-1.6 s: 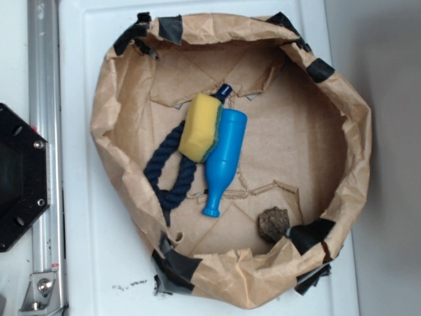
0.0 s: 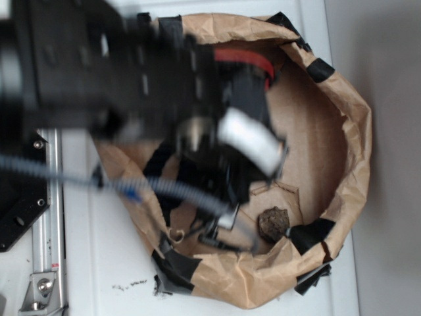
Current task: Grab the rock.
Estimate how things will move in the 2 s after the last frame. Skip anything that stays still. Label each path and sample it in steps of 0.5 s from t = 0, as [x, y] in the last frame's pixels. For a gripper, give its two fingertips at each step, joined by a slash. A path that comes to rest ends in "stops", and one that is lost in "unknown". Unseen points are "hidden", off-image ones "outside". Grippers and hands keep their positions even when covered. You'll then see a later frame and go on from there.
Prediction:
black robot gripper: [238, 126]/[216, 199] [270, 187]/[254, 250] [279, 197]/[268, 249] [273, 201]/[266, 233] [255, 165]/[249, 199]

